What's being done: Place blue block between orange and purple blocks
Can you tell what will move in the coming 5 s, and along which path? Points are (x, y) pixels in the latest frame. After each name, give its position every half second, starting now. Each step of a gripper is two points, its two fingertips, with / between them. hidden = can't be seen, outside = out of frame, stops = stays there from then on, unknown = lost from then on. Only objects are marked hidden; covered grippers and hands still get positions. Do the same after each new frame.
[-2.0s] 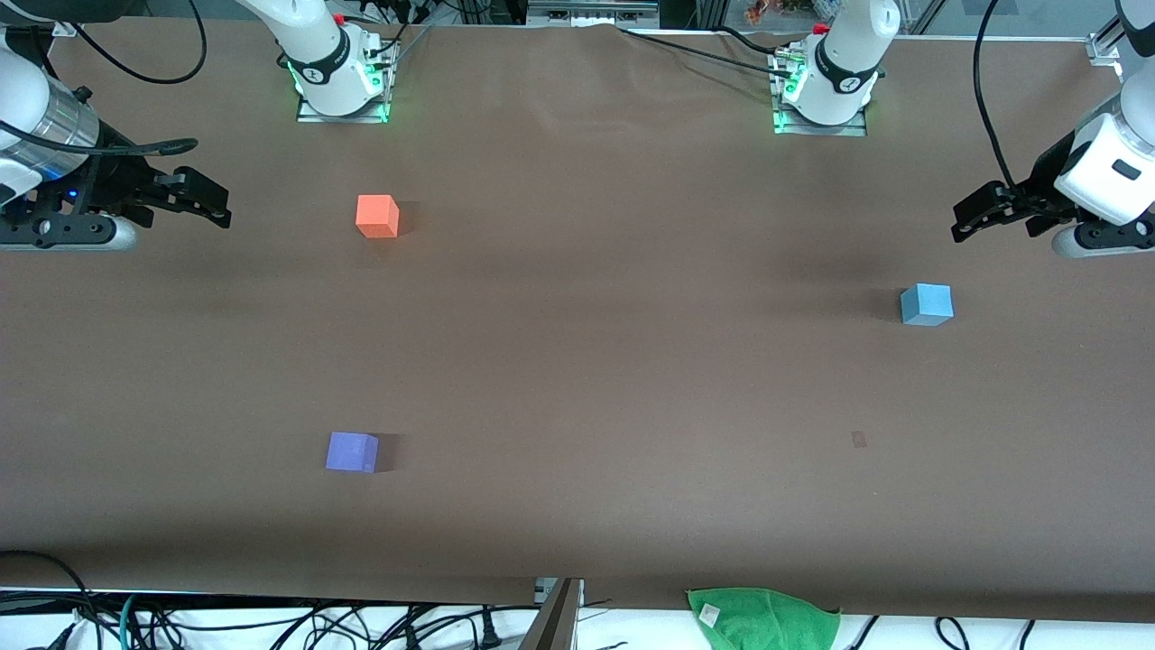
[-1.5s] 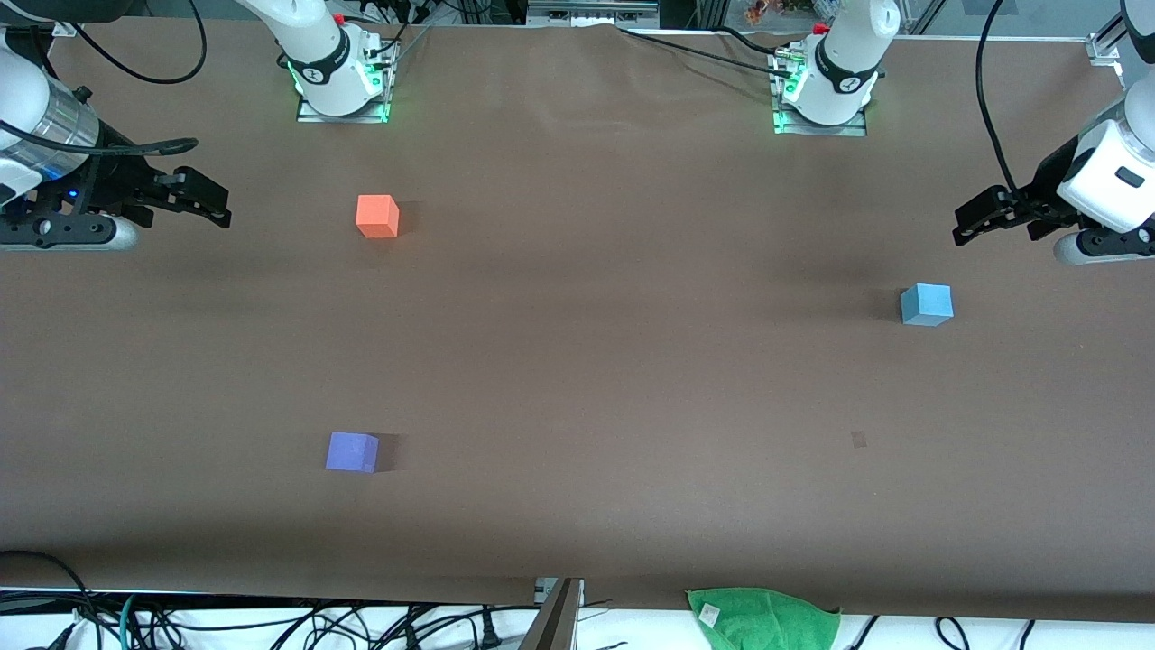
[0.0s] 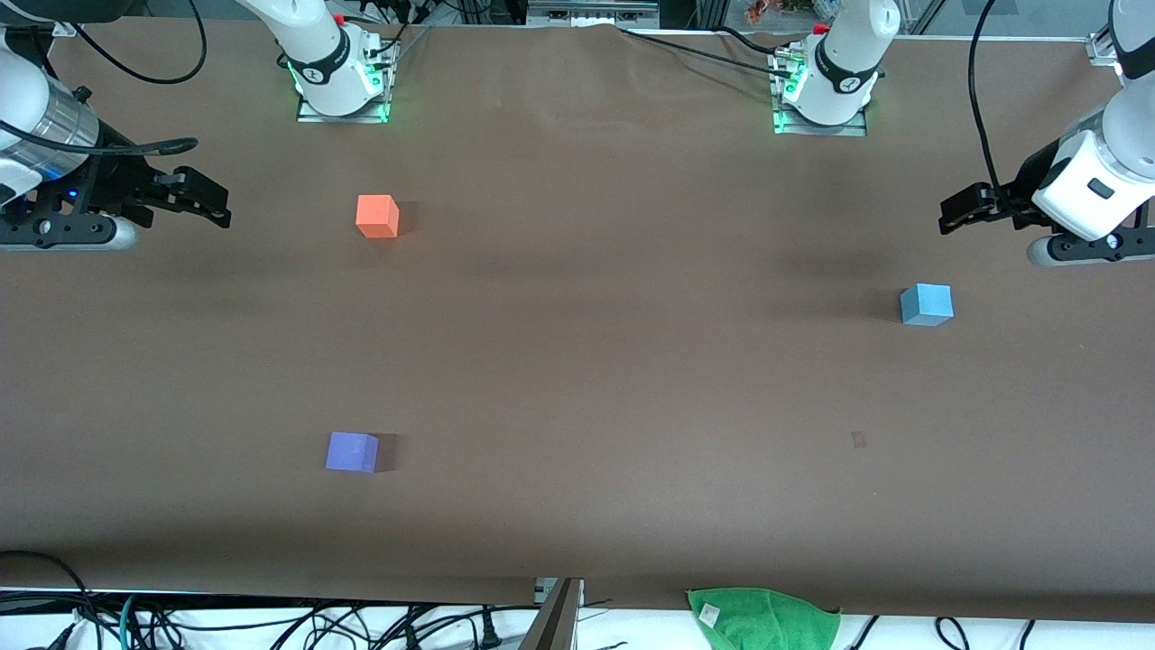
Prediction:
light blue block: (926, 303) (926, 303) (926, 303) (926, 303) (926, 303) (926, 303) (925, 303) (896, 294) (738, 292) hidden hidden
robot's left gripper: (944, 227)/(1011, 221) (950, 239)/(1018, 233) (973, 259)/(1044, 256) (948, 310)/(1007, 311) (918, 308)/(968, 311) (910, 306)/(957, 311) (908, 305)/(937, 308) (883, 285)/(916, 294) (720, 280)/(753, 286) (596, 303)/(626, 304) (568, 312)/(606, 312)
robot's right gripper: (154, 221)/(225, 221) (154, 221)/(225, 222) (154, 221)/(225, 222) (154, 222)/(225, 222) (154, 222)/(224, 222) (153, 222)/(224, 222) (150, 222)/(221, 223) (150, 231)/(219, 233) (159, 241)/(228, 240) (174, 263)/(241, 259) (195, 285)/(259, 281)

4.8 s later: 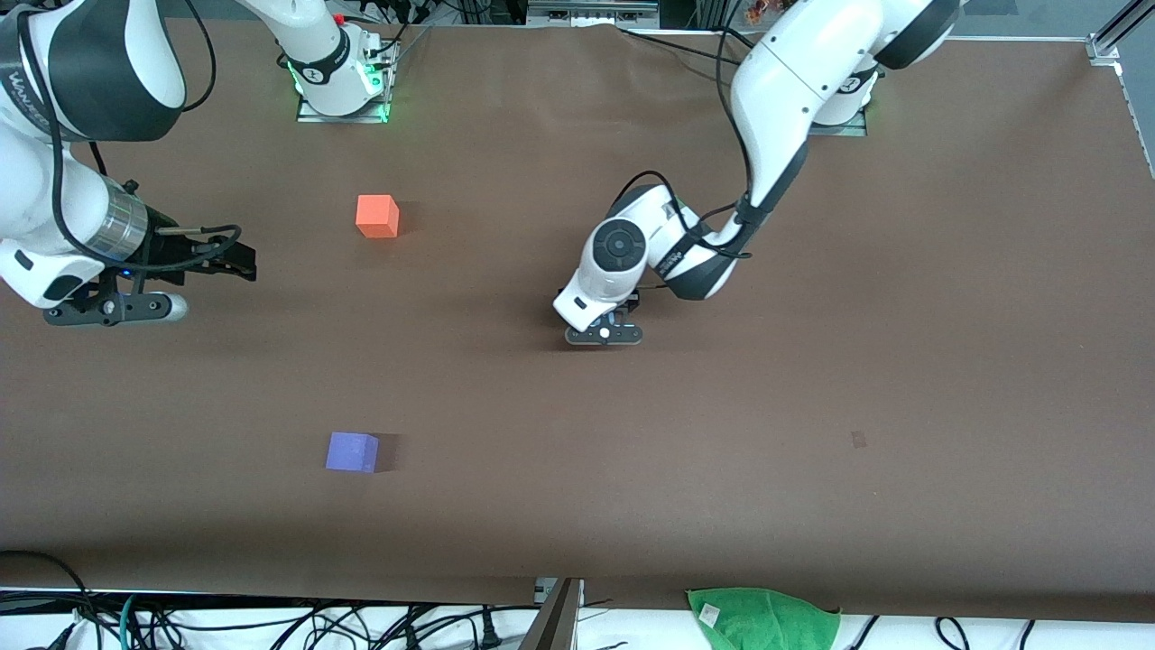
light blue block: hidden hidden hidden (590, 311) (590, 311) (590, 311) (590, 311) (552, 341) (429, 346) (375, 319) (362, 318)
robot's left gripper: (578, 310)/(607, 310) (569, 322)/(616, 320) (668, 325)/(722, 312) (837, 324)/(897, 305) (957, 279)/(1032, 277) (973, 227)/(1050, 227) (962, 226)/(1035, 226) stops
robot's right gripper: (186, 278)/(251, 274) (213, 294)/(274, 289) (309, 318)/(366, 320) (483, 320)/(534, 323) (562, 305)/(611, 308) (561, 305)/(608, 307) (567, 309)/(605, 310) (539, 340)/(570, 344) (410, 344)/(442, 343) (352, 312)/(383, 310) (341, 321)/(373, 320)

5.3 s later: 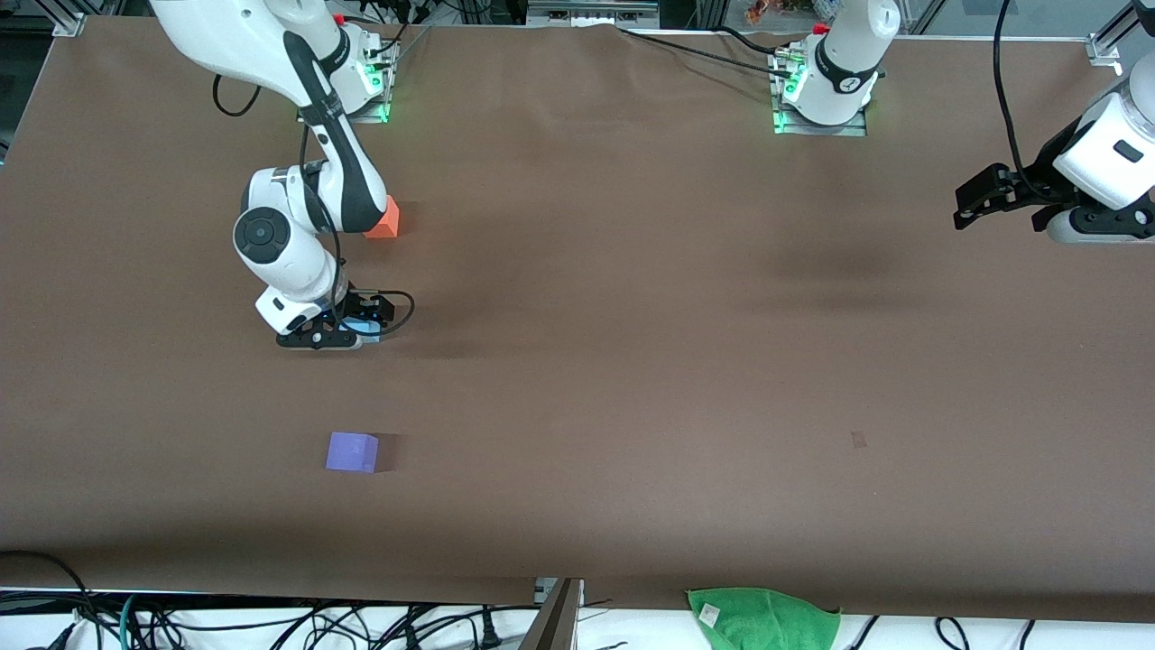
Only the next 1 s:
robot's right gripper: (335, 322)/(382, 322) (319, 304)/(373, 303) (230, 223)/(294, 220)

